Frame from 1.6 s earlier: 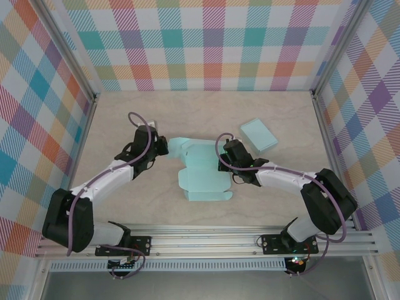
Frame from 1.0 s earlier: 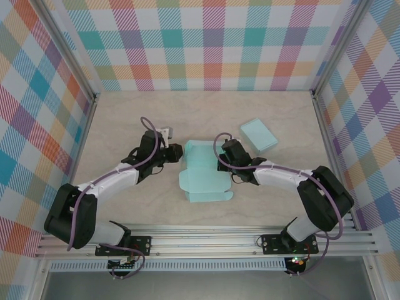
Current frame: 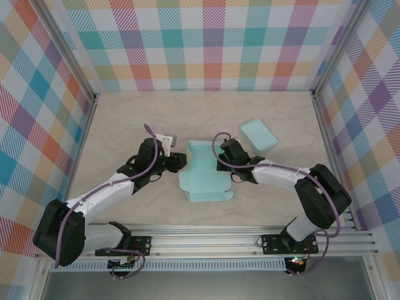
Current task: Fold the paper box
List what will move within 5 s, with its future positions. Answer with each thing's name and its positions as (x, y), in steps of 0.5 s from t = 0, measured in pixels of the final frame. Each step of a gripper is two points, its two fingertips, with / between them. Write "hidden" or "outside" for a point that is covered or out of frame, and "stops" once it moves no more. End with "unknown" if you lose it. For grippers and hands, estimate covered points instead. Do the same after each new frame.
mint green foldable paper box: (206, 171) (204, 170) (202, 169) (199, 167) (195, 166) (192, 166) (190, 167) (189, 169) (188, 170) (193, 176) (202, 183)
robot's left gripper: (180, 156)/(186, 157) (179, 157)/(188, 160) (180, 155)/(192, 158) (181, 151)/(186, 152) (173, 147)/(174, 147) (163, 149)/(164, 149) (165, 152)/(171, 151) (163, 152)/(173, 151) (169, 150)/(171, 150) (165, 154)/(179, 153) (157, 152)/(179, 149)
robot's right gripper: (221, 160)/(222, 160) (220, 159)/(221, 159) (219, 158)/(220, 158) (216, 158)/(217, 159) (209, 155)/(210, 155) (202, 155)/(203, 155) (206, 161)/(207, 161) (207, 163)/(208, 164) (207, 165)/(207, 165) (211, 170)/(212, 170) (224, 182)/(224, 181)

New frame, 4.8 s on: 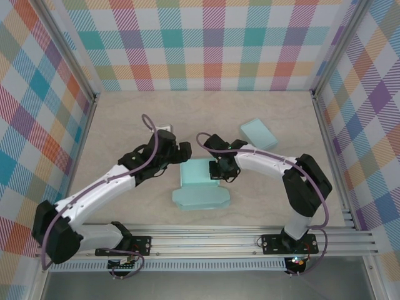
mint green foldable paper box: (201, 184) (205, 182) (209, 179) (214, 177) (214, 177) (213, 176) (212, 174) (208, 165) (211, 160) stops
robot's left gripper: (166, 149)/(185, 147) (151, 155)/(173, 151) (140, 156)/(160, 150) (142, 161)/(161, 155) (158, 164)/(175, 159) (175, 162)/(189, 160) (185, 165)/(191, 164) (190, 176)/(195, 175) (176, 161)/(188, 160) (167, 137)/(182, 143) (183, 131)/(194, 142)
robot's right gripper: (218, 176)/(218, 176) (227, 179)/(228, 179) (232, 176)/(233, 175) (217, 154)/(230, 147) (237, 162)/(262, 158) (238, 194)/(259, 198) (229, 184)/(237, 187) (217, 157)/(223, 160) (231, 141)/(241, 144) (242, 156)/(256, 156) (231, 164)/(246, 160)

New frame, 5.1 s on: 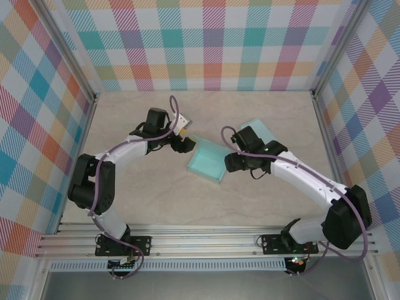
mint green foldable paper box: (209, 159) (209, 157) (209, 155) (209, 152) (199, 151) (193, 149) (194, 150) (197, 152) (200, 149) stops
robot's left gripper: (184, 131)/(194, 142) (188, 134)/(194, 142) (193, 138)/(195, 140) (194, 142)/(195, 143) (172, 138)/(183, 145) (166, 132)/(176, 142) (173, 134)/(177, 138) (179, 141)/(180, 142) stops
robot's right gripper: (230, 163)/(245, 159) (230, 159)/(237, 157) (233, 156)/(234, 156) (229, 149)/(230, 149) (219, 148)/(219, 148) (215, 147)/(216, 147) (213, 146)/(213, 146) (213, 147)/(219, 141) (220, 145)/(231, 139) (218, 141)/(231, 133) (218, 136)/(222, 134)

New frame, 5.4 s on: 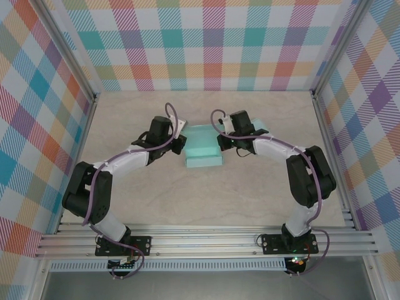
mint green foldable paper box: (202, 145) (197, 147) (200, 137) (200, 140) (200, 144) (198, 152) (196, 153) (196, 154) (195, 156) (193, 159) (194, 160)
robot's left gripper: (184, 138)/(185, 139) (179, 134)/(181, 134) (181, 129)/(183, 128) (183, 132)/(185, 131) (181, 138)/(184, 137) (173, 149)/(192, 144) (165, 160)/(181, 155) (156, 137)/(173, 132) (184, 136)/(191, 134) (189, 141)/(193, 141) (187, 149)/(190, 148)
robot's right gripper: (219, 140)/(219, 140) (214, 139)/(214, 139) (213, 128)/(214, 127) (212, 130)/(214, 130) (212, 137)/(213, 137) (210, 145)/(211, 145) (210, 146)/(211, 146) (209, 146)/(210, 146) (208, 147)/(209, 147) (207, 153)/(209, 153) (204, 160)/(215, 156)

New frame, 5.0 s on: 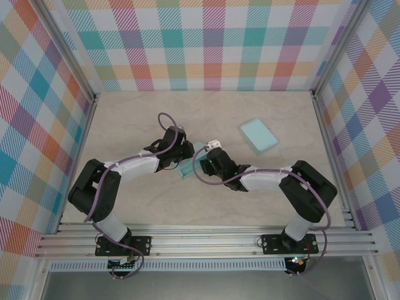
mint green foldable paper box: (194, 160) (194, 160) (194, 162) (193, 164) (193, 166) (192, 165) (189, 164) (187, 163) (186, 163) (189, 159) (195, 151)
robot's left gripper: (187, 149)/(190, 148) (187, 149)/(190, 148) (186, 150)/(189, 149) (182, 148)/(186, 147) (165, 161)/(179, 157) (170, 166)/(176, 164) (169, 163)/(170, 162) (167, 161)/(168, 161) (167, 161)/(167, 161) (165, 162)/(168, 161) (158, 146)/(173, 146)
robot's right gripper: (204, 160)/(215, 156) (211, 154)/(228, 149) (202, 134)/(217, 133) (204, 157)/(216, 156) (203, 159)/(214, 159) (201, 159)/(213, 161) (200, 158)/(209, 162) (198, 157)/(207, 162) (197, 157)/(204, 162) (197, 158)/(200, 162) (207, 149)/(210, 153)

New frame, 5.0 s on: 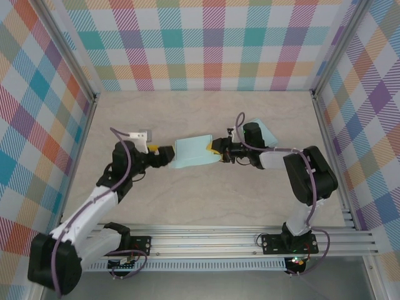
mint green foldable paper box: (195, 151) (203, 158) (204, 163) (204, 165) (205, 170) stops
robot's left gripper: (158, 147)/(173, 147) (181, 159)/(194, 181) (189, 158)/(195, 177) (191, 165)/(193, 175) (188, 173)/(189, 183) (193, 170)/(194, 178) (194, 166)/(195, 178) (191, 156)/(194, 171) (173, 155)/(183, 163) (174, 159)/(184, 166) (176, 161)/(184, 166)
robot's right gripper: (208, 148)/(210, 153) (215, 154)/(218, 160) (217, 160)/(220, 167) (217, 159)/(221, 168) (230, 150)/(235, 161) (236, 152)/(246, 156) (227, 160)/(239, 160) (224, 157)/(237, 155) (226, 162)/(238, 158) (223, 164)/(234, 160) (221, 164)/(230, 160)

